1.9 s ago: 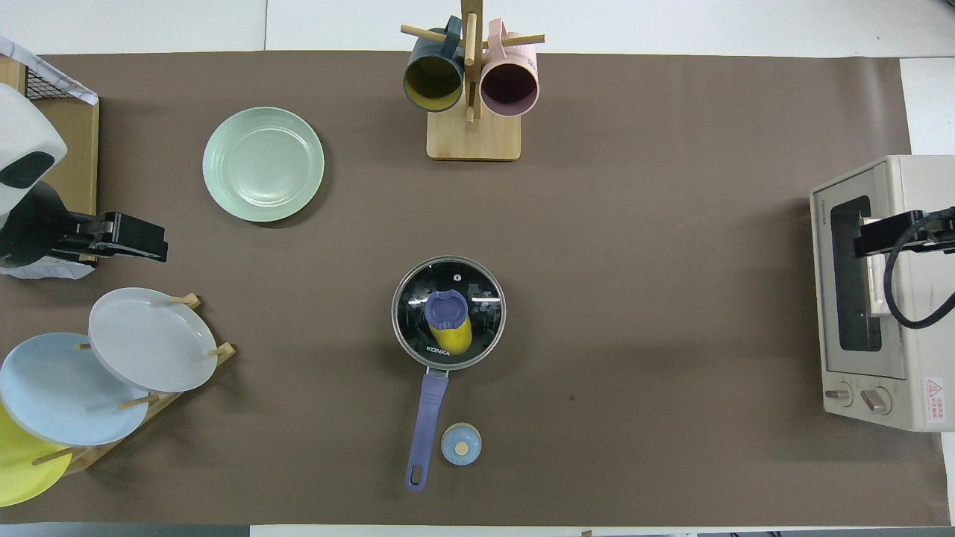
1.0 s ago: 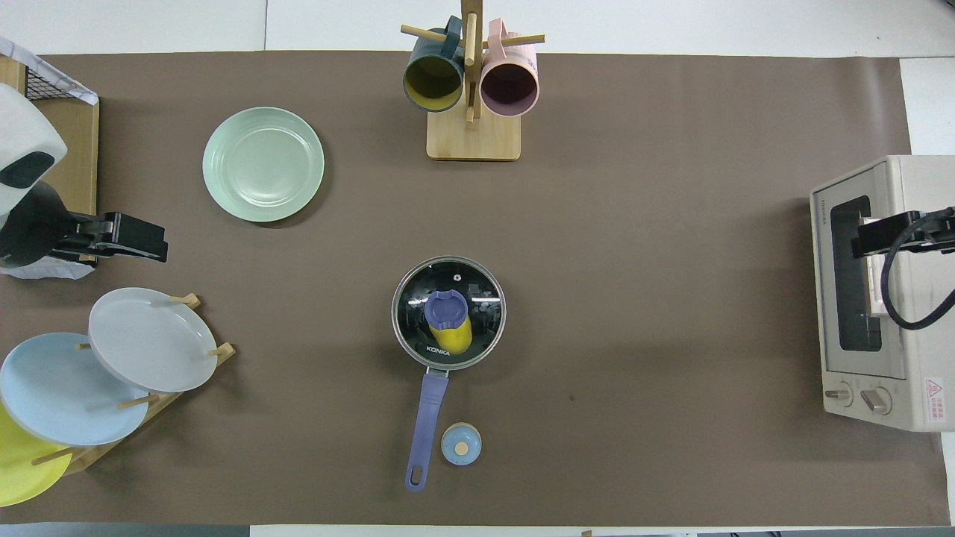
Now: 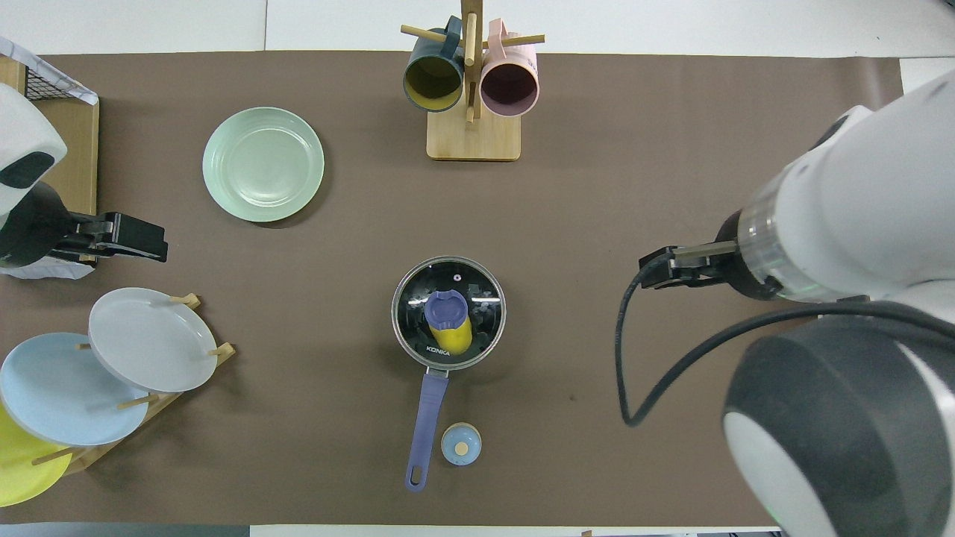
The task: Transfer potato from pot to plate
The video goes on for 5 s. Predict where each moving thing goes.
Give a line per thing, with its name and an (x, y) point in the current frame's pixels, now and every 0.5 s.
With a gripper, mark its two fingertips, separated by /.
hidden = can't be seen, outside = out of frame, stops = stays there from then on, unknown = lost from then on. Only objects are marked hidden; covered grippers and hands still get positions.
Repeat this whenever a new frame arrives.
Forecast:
glass lid with blue knob: (449, 312) (449, 312) (449, 312) (449, 312) hidden (449, 312) (483, 292) (523, 270) (565, 247) (669, 242) (686, 274)
robot's left gripper: (156, 249)/(73, 250) (156, 249)/(73, 250) (156, 249)/(73, 250) (156, 249)/(73, 250) (156, 249)/(73, 250) (156, 249)/(73, 250) (156, 249)/(73, 250) (156, 249)/(73, 250) (176, 248)/(93, 248) (363, 224)/(295, 235) (437, 250)/(380, 259)
robot's right gripper: (748, 270)/(661, 278) (574, 290)/(498, 291) (515, 303)/(446, 305) (504, 289)/(439, 290) (481, 298)/(421, 301) (476, 300)/(418, 303) (467, 298)/(427, 301) (480, 289)/(438, 293) (593, 225)/(548, 232) (695, 217)/(654, 225) (710, 255)/(673, 262)

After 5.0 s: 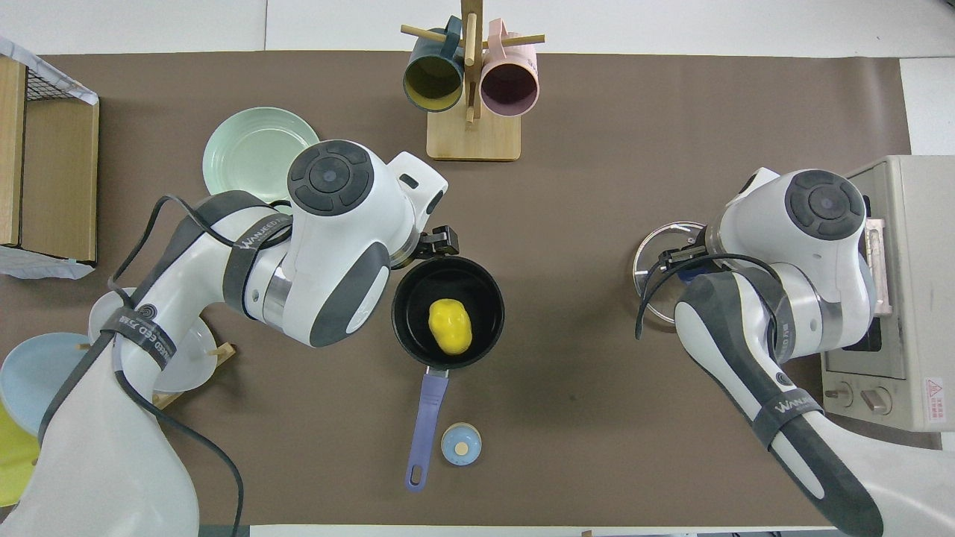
yellow potato: (449, 325) (449, 325) (449, 325) (449, 325) (449, 325) (449, 325) (425, 301) (302, 225) (235, 179) (246, 170) (250, 165)
robot's left gripper: (438, 250)/(380, 259) (451, 274)/(394, 284) (463, 290)/(409, 301) (467, 298)/(413, 309) (472, 306)/(419, 316) (463, 308)/(430, 314) (449, 286)/(414, 294) (311, 194)/(270, 205) (241, 156)/(204, 160) (256, 153)/(224, 153) (260, 150)/(227, 150)
robot's right gripper: (710, 255)/(673, 262) (706, 269)/(669, 276) (732, 258)/(676, 267) (864, 262)/(786, 267) (882, 230)/(802, 233) (904, 229)/(822, 231) (907, 240)/(823, 243) (910, 240)/(827, 241) (920, 241)/(835, 242) (920, 242)/(835, 243) (912, 246)/(828, 249)

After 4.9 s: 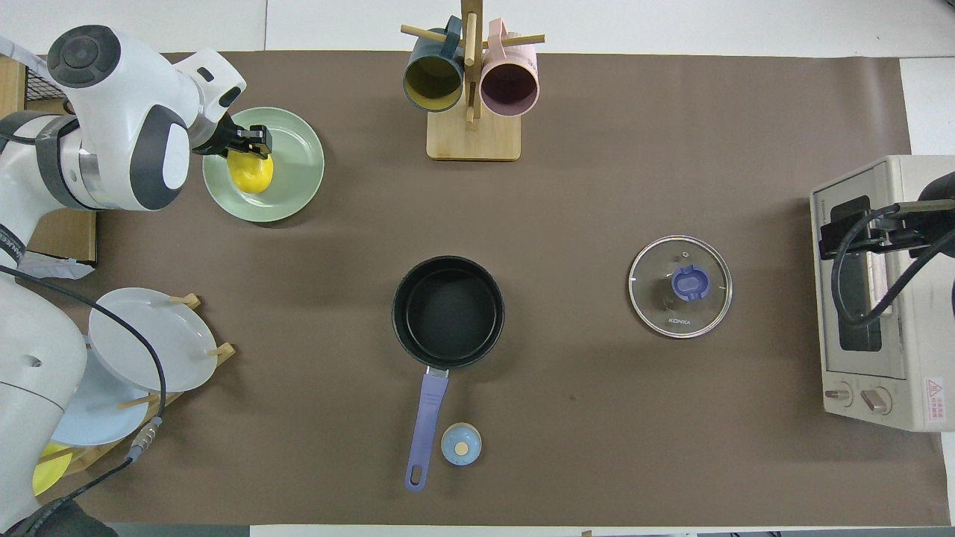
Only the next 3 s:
robot's left gripper: (260, 150)/(228, 150) (264, 146)/(211, 147) (199, 130)/(133, 134) (118, 184)/(34, 189) (127, 216)/(45, 221) (126, 217)/(42, 222) (121, 219)/(37, 225)

